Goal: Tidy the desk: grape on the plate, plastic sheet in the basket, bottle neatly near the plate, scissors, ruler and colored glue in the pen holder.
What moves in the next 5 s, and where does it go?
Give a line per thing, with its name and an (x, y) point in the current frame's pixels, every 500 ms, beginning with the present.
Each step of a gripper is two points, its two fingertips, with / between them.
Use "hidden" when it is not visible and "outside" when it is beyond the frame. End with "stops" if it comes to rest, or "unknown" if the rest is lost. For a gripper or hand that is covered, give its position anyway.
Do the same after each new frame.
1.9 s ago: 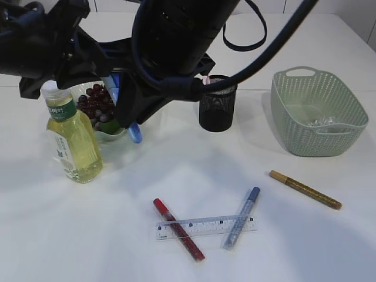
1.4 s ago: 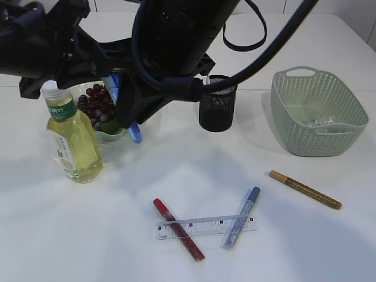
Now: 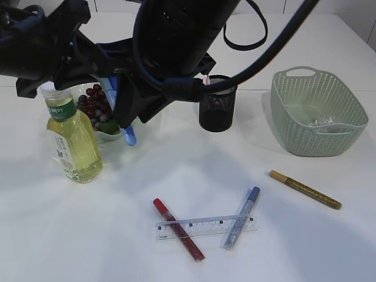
blue scissors with sheath: (113, 101) (113, 106) (113, 103) (130, 93) (153, 81) (181, 60) (207, 49) (217, 48) (218, 55) (218, 96) (218, 98)
robot's left gripper: (117, 71)/(119, 69) (118, 78)/(120, 76) (117, 74)/(120, 72) (125, 61)/(127, 59) (164, 52)/(167, 51) (185, 36)/(187, 36) (213, 18)/(215, 18) (220, 20)/(222, 19) (220, 31)/(223, 31) (220, 31)/(223, 31) (229, 36)/(233, 36)
robot's right gripper: (119, 121)/(139, 117) (145, 112)/(163, 109) (236, 79)/(252, 75) (263, 69)/(279, 62) (295, 62)/(311, 57) (351, 55)/(369, 51) (354, 55)/(372, 50) (358, 54)/(375, 49) stops

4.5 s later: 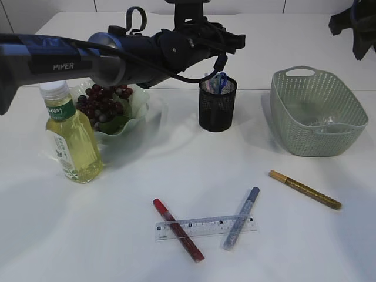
robot's left gripper: (220, 31)/(223, 31) (230, 36)/(234, 36) (231, 26)/(243, 29) (169, 81)/(182, 84) (149, 80)/(172, 82) (132, 68)/(159, 71) (156, 105)/(179, 120) (186, 168)/(202, 190) (195, 203)/(207, 229) (209, 202)/(222, 230) (206, 206)/(217, 234)
robot's right gripper: (359, 53)/outside (360, 53)/outside (347, 53)/(363, 49) (336, 49)/(352, 46) (324, 33)/(340, 32) (328, 85)/(344, 80) (357, 91)/outside outside outside outside outside

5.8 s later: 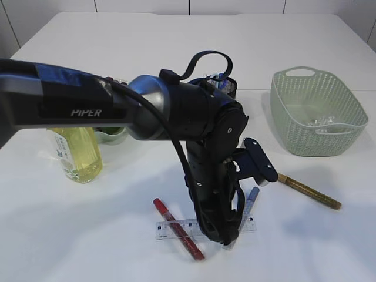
clear plastic ruler: (206, 227) (206, 227) (204, 224) (202, 224) (206, 216) (213, 199) (212, 185) (211, 169) (220, 124) (233, 68) (238, 39)
robot's left gripper: (206, 203)/(216, 232) (205, 207)/(215, 236) (207, 213)/(213, 230) (205, 214)/(210, 230) (202, 216)/(208, 231) (222, 183)/(233, 195) (210, 172)/(226, 179) (213, 163)/(228, 169) (203, 114)/(219, 119) (226, 55)/(242, 58) (230, 31)/(243, 34)

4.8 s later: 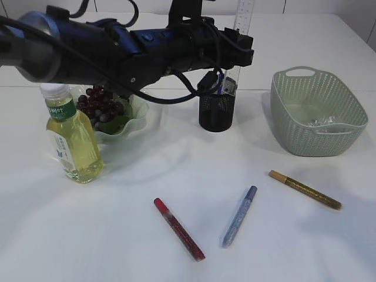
clear plastic ruler: (240, 39) (235, 40) (229, 40) (225, 45) (224, 52) (223, 65) (223, 66) (223, 66) (223, 68) (221, 85) (221, 90)
robot's left gripper: (234, 39)/(248, 42) (220, 25)/(232, 27) (225, 22)/(237, 25) (222, 35)/(234, 38) (222, 42)/(233, 44) (220, 55)/(231, 58) (220, 56)/(231, 58) (220, 56)/(232, 59) (220, 56)/(232, 59) (219, 56)/(233, 59) (216, 56)/(230, 59)

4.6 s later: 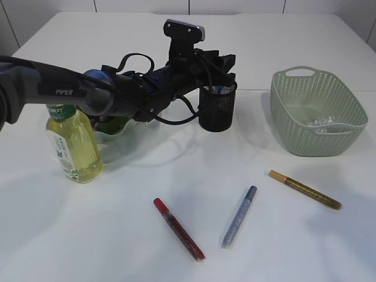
robot's left gripper: (219, 56)/(233, 59) (210, 47)/(225, 50) (155, 17)/(173, 18) (59, 18)/(85, 18) outside outside/(21, 63) outside/(9, 52) outside/(11, 52) outside/(9, 52) stops
robot's right gripper: outside outside outside outside outside (354, 170)/(363, 158) (310, 174)/(317, 165) (319, 174)/(324, 167) (308, 184)/(317, 175) (311, 188)/(319, 178) (305, 197)/(311, 186)

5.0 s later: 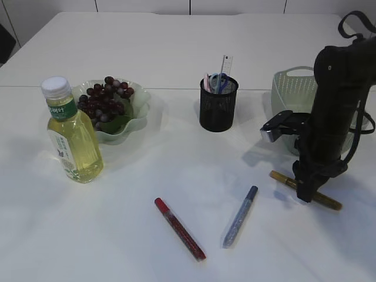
gold glitter glue pen: (305, 190) (304, 194) (304, 192) (303, 193) (303, 194) (303, 194) (303, 194) (304, 192) (304, 193) (304, 185) (283, 172)
robot's right gripper: (305, 198)/(311, 187) (307, 200)/(313, 188) (304, 202)/(311, 190) (304, 200)/(311, 189) (304, 203)/(311, 192) (304, 202)/(311, 192) (304, 202)/(311, 192) (304, 200)/(311, 193) (304, 200)/(311, 194) (307, 193)/(311, 191) (282, 176)/(286, 175)

